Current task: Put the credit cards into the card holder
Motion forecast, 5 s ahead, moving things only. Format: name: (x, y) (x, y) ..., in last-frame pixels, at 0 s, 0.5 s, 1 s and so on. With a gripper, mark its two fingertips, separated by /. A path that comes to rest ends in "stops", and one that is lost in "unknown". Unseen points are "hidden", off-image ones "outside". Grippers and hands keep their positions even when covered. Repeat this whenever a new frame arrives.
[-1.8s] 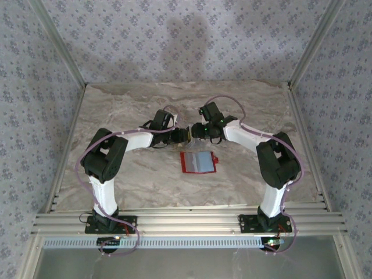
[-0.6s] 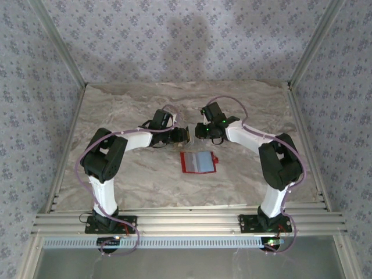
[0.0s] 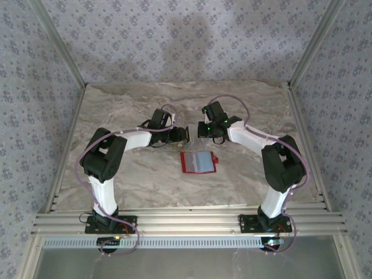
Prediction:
pale pink credit card: (195, 133) (199, 132) (201, 131) (204, 131) (206, 131) (207, 131) (208, 131) (209, 131) (210, 131) stops
robot's left gripper: (180, 137)/(186, 136) (179, 136)/(185, 135) (178, 136)/(184, 134) (181, 134)/(185, 133) (198, 128)/(198, 128) (205, 132)/(206, 132) (207, 134)/(208, 134) (207, 134)/(208, 134) (207, 134)/(207, 133) (204, 135)/(206, 134) (201, 133)/(205, 133)
robot's right gripper: (201, 131)/(201, 131) (204, 131)/(204, 131) (209, 131)/(209, 131) (210, 131)/(210, 131) (211, 132)/(212, 132) (212, 131)/(213, 131) (212, 131)/(213, 131) (213, 131)/(213, 131) (214, 129)/(214, 129) (216, 129)/(217, 130) (217, 131)/(218, 131)

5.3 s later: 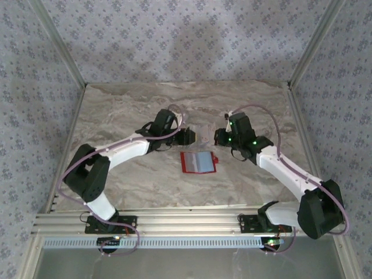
pale pink credit card: (212, 135) (200, 151) (199, 156) (201, 159) (199, 160) (198, 162) (197, 164) (197, 166) (194, 164) (193, 163) (190, 163)
robot's left gripper: (191, 138)/(196, 138) (178, 156)/(185, 157) (188, 152)/(189, 152) (187, 156)/(187, 156) (182, 159)/(182, 159) stops
robot's right gripper: (216, 135)/(216, 135) (204, 151)/(204, 151) (203, 157)/(204, 157) (205, 159)/(206, 159) (205, 161)/(205, 161) (204, 162)/(205, 162) (203, 166)/(204, 166) (202, 166)/(203, 166) (201, 164)/(201, 164) (200, 163)/(200, 163) (196, 164)/(196, 164)

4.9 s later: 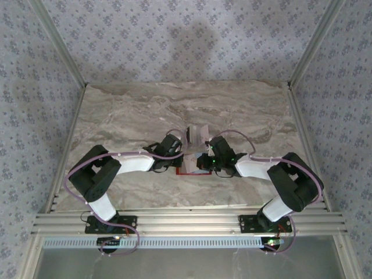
robot's left gripper: (179, 158)/(180, 158) (179, 159)/(179, 159) (173, 165)/(174, 165) (177, 163)/(177, 163) (177, 163)/(177, 163) (177, 163)/(177, 163) (177, 163)/(177, 163) (177, 163)/(177, 163) (178, 163)/(178, 163) stops
robot's right gripper: (197, 164)/(197, 164) (192, 165)/(193, 166) (192, 165)/(192, 165) (191, 164)/(191, 164) (187, 164)/(193, 164) (195, 157)/(201, 157) (197, 158)/(204, 157) (197, 158)/(204, 157) (199, 157)/(200, 157) (189, 156)/(192, 155) (184, 159)/(194, 156)

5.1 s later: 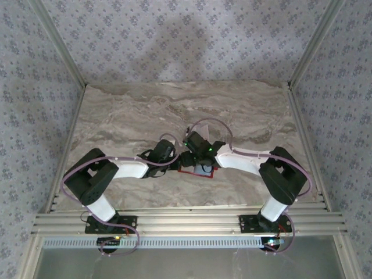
robot's right gripper: (184, 160)/(194, 157) (188, 155)/(193, 154) (199, 156)/(205, 155) (202, 156)/(209, 155) (203, 157)/(209, 156) (205, 157)/(205, 157) (199, 157)/(199, 157) (187, 156)/(188, 156) (200, 154)/(204, 153) (208, 158)/(213, 157) (207, 158)/(210, 158)

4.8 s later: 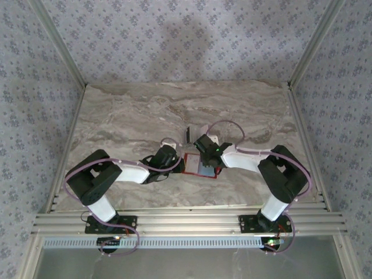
robot's left gripper: (182, 163)/(183, 163) (182, 163)/(183, 163) (182, 163)/(183, 163) (182, 164)/(183, 164) (175, 169)/(178, 168) (162, 171)/(168, 171) (158, 167)/(166, 166) (171, 148)/(179, 147) (175, 148)/(182, 146) (177, 147)/(184, 146) (178, 146)/(184, 145)
robot's right gripper: (208, 159)/(214, 158) (207, 157)/(207, 157) (199, 156)/(199, 156) (187, 157)/(192, 157) (178, 157)/(187, 156) (174, 156)/(185, 154) (196, 140)/(206, 140) (205, 134)/(214, 135) (203, 130)/(209, 130) stops

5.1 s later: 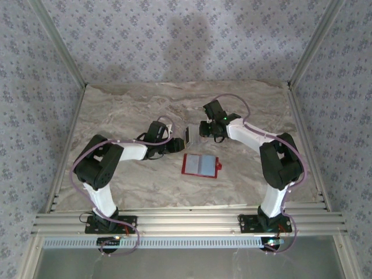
pale pink credit card: (190, 134) (190, 134) (191, 134) (193, 132) (194, 131) (197, 130) (201, 128) (205, 132) (203, 151) (202, 166) (205, 169)
robot's left gripper: (178, 146)/(184, 145) (179, 146)/(185, 145) (179, 146)/(185, 145) (179, 146)/(185, 145) (178, 146)/(184, 144) (178, 145)/(184, 143) (176, 141)/(182, 140) (171, 143)/(178, 141) (177, 157)/(185, 158) (180, 162)/(187, 163) (181, 163)/(187, 164)
robot's right gripper: (202, 131)/(208, 132) (197, 134)/(202, 134) (195, 133)/(201, 133) (197, 132)/(199, 132) (199, 131)/(199, 131) (202, 129)/(203, 129) (207, 125)/(208, 125) (211, 128)/(212, 128) (207, 151)/(207, 151) (205, 166)/(206, 166) (209, 166)/(209, 166)

